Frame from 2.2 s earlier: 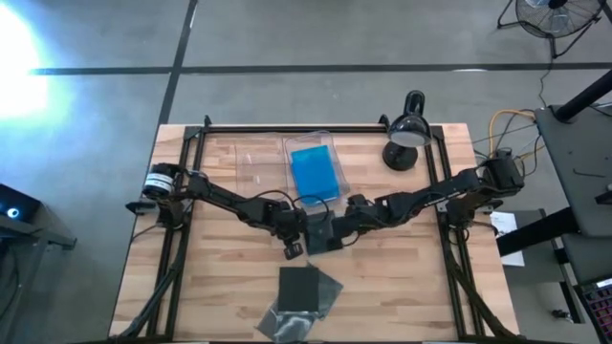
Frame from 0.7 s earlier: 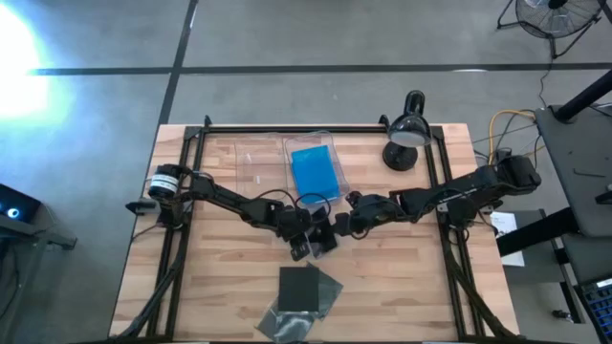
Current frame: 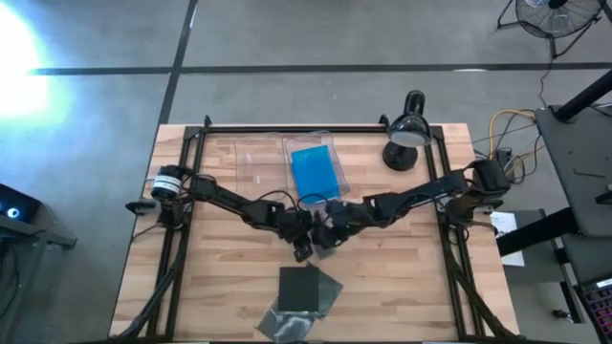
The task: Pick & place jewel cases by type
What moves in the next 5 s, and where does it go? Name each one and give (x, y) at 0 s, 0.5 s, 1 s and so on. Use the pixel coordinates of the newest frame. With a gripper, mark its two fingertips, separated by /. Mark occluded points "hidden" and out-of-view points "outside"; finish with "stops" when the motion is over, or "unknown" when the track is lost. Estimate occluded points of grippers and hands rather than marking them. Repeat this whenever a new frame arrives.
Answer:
black case in silver sleeve: (320, 236) (320, 236) (286, 189) (261, 171) (265, 184) stops
black case in silver sleeve: (298, 290) (298, 290) (298, 290) (298, 290) (298, 290) (298, 290) (298, 290) (301, 290) (299, 280) (293, 259) (290, 253)
robot's left gripper: (304, 246)/(304, 246) (296, 242)/(296, 242) (253, 210)/(253, 210) (230, 199)/(230, 199) (229, 204)/(229, 204) (256, 257)/(256, 257) (266, 275)/(266, 275) (283, 287)/(283, 287) (285, 275)/(285, 275) (287, 257)/(287, 257) (289, 239)/(289, 239)
robot's right gripper: (315, 244)/(322, 240) (325, 242)/(326, 242) (286, 184)/(286, 184) (256, 176)/(259, 177) (296, 201)/(310, 193) (311, 295)/(328, 286) (310, 282)/(326, 279) (307, 284)/(320, 277) (307, 271)/(319, 264) (299, 252)/(309, 247) (292, 257)/(301, 253)

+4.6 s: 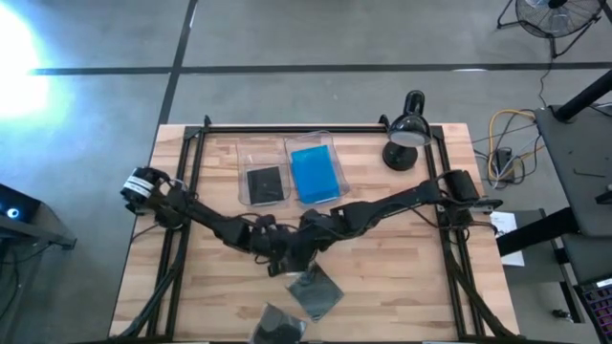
black case in silver sleeve: (292, 255) (290, 252) (281, 239) (272, 200) (276, 164) (288, 164) (289, 168) (286, 168) (267, 174) stops
robot's left gripper: (287, 247)/(287, 247) (288, 239)/(288, 239) (274, 237)/(274, 237) (247, 232)/(247, 232) (237, 222)/(237, 222) (248, 247)/(248, 247) (263, 262)/(263, 262) (237, 236)/(237, 236) (236, 232)/(236, 232) (250, 274)/(250, 274) (261, 317)/(261, 317)
robot's right gripper: (299, 255)/(308, 249) (292, 256)/(300, 253) (293, 247)/(294, 247) (283, 194)/(284, 194) (283, 163)/(286, 164) (276, 183)/(283, 184) (294, 197)/(304, 197) (295, 157)/(301, 159) (256, 156)/(258, 156) (308, 206)/(309, 205) (325, 255)/(327, 253)

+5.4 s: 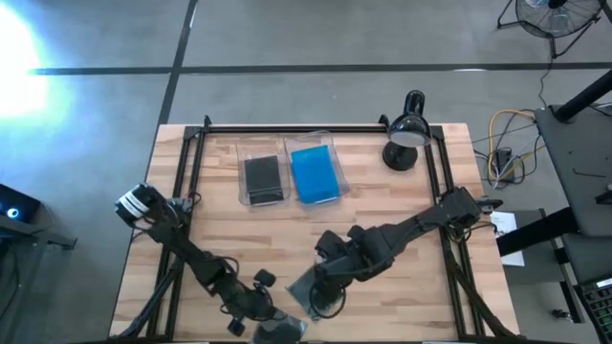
black case in silver sleeve: (316, 290) (328, 271) (334, 260) (335, 259) (335, 259) (337, 259) (336, 259) (338, 265) (334, 273) (331, 281) (338, 285)
black case in silver sleeve: (277, 329) (270, 287) (256, 255) (249, 245) stops
robot's left gripper: (271, 317)/(271, 317) (274, 286)/(274, 286) (251, 255)/(251, 255) (280, 275)/(280, 275) (306, 233)/(308, 239) (321, 237)/(324, 246) (320, 240)/(324, 248) (322, 249)/(325, 257) (314, 268)/(316, 277) (308, 276)/(309, 285) (311, 275)/(312, 284)
robot's right gripper: (332, 265)/(333, 263) (335, 270)/(336, 268) (326, 271)/(328, 269) (352, 283)/(355, 282) (350, 291)/(358, 292) (354, 288)/(368, 290) (343, 279)/(354, 282) (343, 274)/(354, 276) (347, 274)/(357, 275) (340, 278)/(349, 276) (326, 279)/(335, 275)

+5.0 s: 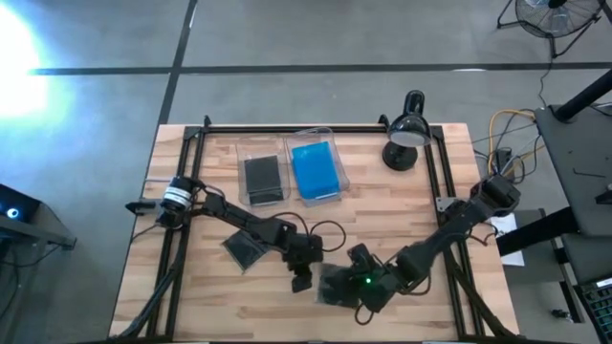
black case in silver sleeve: (263, 176) (263, 176) (263, 176) (263, 176) (263, 176) (263, 176) (263, 176) (263, 176) (263, 176) (267, 179) (275, 184)
black case in silver sleeve: (338, 285) (344, 287) (342, 287) (339, 287) (336, 286) (333, 281) (329, 276) (313, 255) (280, 203) (267, 180) (277, 194)
clear plastic container: (264, 172) (264, 172) (264, 172) (264, 172) (264, 172) (264, 172) (264, 172) (264, 172) (264, 172) (267, 176) (273, 182)
robot's left gripper: (311, 275)/(312, 284) (309, 286)/(311, 295) (317, 285)/(320, 294) (318, 287)/(321, 296) (306, 288)/(309, 298) (310, 289)/(312, 298) (311, 287)/(313, 297) (275, 257)/(279, 268) (239, 232)/(246, 241) (230, 234)/(236, 243) (220, 237)/(226, 246)
robot's right gripper: (326, 279)/(335, 275) (357, 289)/(368, 285) (360, 298)/(372, 295) (348, 294)/(360, 292) (338, 293)/(348, 288) (325, 285)/(335, 281) (330, 291)/(333, 290) (323, 265)/(323, 265) (285, 189)/(285, 189) (267, 187)/(272, 188) (277, 189)/(287, 180)

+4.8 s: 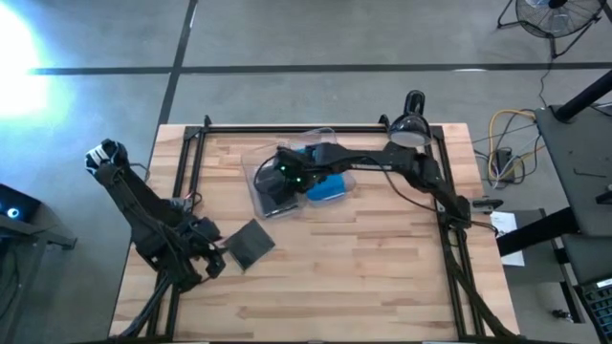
black case in silver sleeve: (249, 245) (249, 245) (252, 245) (255, 246) (262, 254) (274, 275) (273, 275) (273, 275) (279, 272) (281, 275) (283, 277)
robot's left gripper: (222, 239)/(229, 248) (223, 234)/(230, 240) (239, 241)/(245, 245) (239, 214)/(247, 219) (269, 242)/(275, 245) (250, 256)/(257, 261) (236, 288)/(243, 289) (250, 278)/(256, 279) (260, 268)/(264, 270) (262, 276)/(266, 278) (261, 279)/(265, 282)
robot's right gripper: (284, 195)/(294, 190) (282, 253)/(290, 240) (273, 273)/(284, 265) (279, 263)/(290, 255) (281, 262)/(293, 255) (293, 282)/(303, 272) (286, 278)/(296, 273) (288, 285)/(297, 279) (294, 298)/(302, 290) (295, 299)/(302, 290) (303, 296)/(310, 286)

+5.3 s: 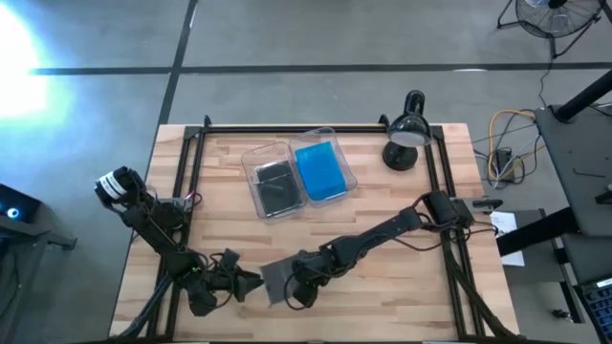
black case in silver sleeve: (284, 279) (285, 280) (286, 280) (288, 291) (290, 302) (290, 305) (289, 301) (288, 297) (287, 271) (276, 204) (269, 173)
robot's left gripper: (261, 277)/(265, 281) (267, 255)/(273, 261) (273, 257)/(278, 263) (277, 270)/(282, 276) (280, 292)/(281, 297) (285, 294)/(286, 299) (279, 289)/(282, 294) (287, 284)/(289, 286) (286, 267)/(286, 267) (258, 186)/(258, 186) (260, 165)/(260, 165)
robot's right gripper: (303, 295)/(310, 285) (304, 317)/(313, 309) (296, 306)/(306, 301) (292, 300)/(302, 295) (300, 306)/(309, 298) (298, 303)/(307, 295) (298, 303)/(307, 296) (299, 300)/(308, 293) (327, 272)/(337, 264) (349, 243)/(360, 237) (348, 249)/(359, 244)

